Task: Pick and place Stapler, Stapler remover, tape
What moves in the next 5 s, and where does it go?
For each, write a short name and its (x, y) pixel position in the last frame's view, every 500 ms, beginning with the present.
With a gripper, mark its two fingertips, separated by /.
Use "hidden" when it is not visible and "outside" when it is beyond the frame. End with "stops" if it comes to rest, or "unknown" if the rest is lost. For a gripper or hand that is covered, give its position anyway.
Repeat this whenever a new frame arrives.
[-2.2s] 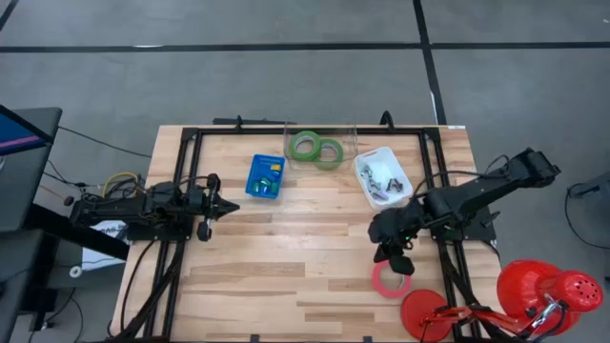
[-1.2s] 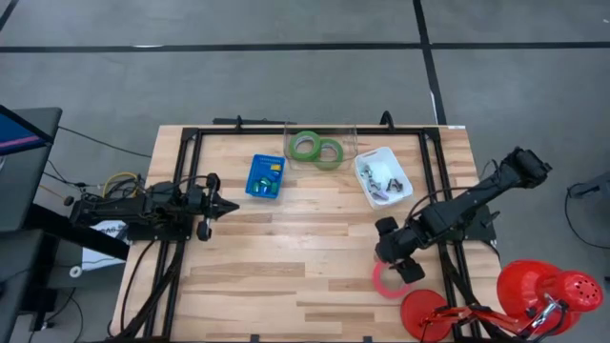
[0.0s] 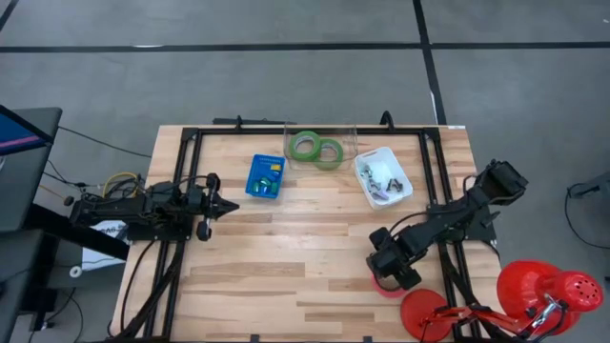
red tape roll: (392, 278) (392, 278) (393, 277) (393, 277) (392, 277) (378, 259) (356, 230) (338, 198) (331, 164) (327, 142) (329, 136)
robot's right gripper: (392, 272)/(383, 257) (391, 269)/(383, 258) (389, 266)/(385, 260) (389, 266)/(385, 260) (388, 266)/(384, 261) (376, 254)/(373, 247) (352, 226)/(351, 219) (341, 187)/(342, 181) (334, 154)/(337, 148) (333, 130)/(336, 126) (337, 128)/(340, 123)

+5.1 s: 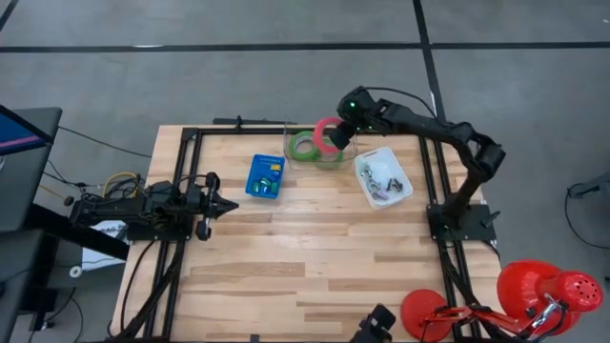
robot's right gripper: (337, 129)/(341, 125) (342, 131)/(346, 127) (343, 134)/(348, 129) (339, 136)/(348, 127) (327, 132)/(336, 122) (308, 157)/(314, 144) (299, 186)/(302, 174) (304, 195)/(304, 194) (336, 200)/(336, 199) (361, 209)/(361, 209) (371, 204)/(371, 204)

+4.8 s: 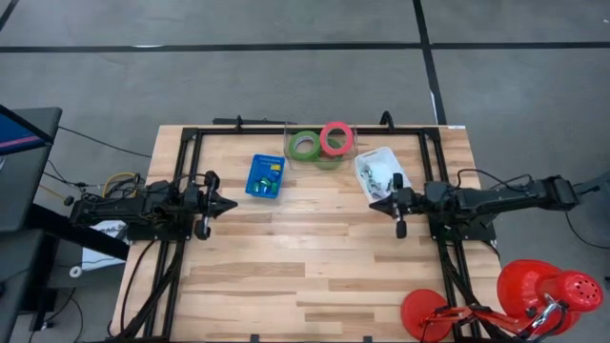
robot's right gripper: (369, 205)/(369, 205) (374, 204)/(374, 204) (379, 205)/(379, 205) stops

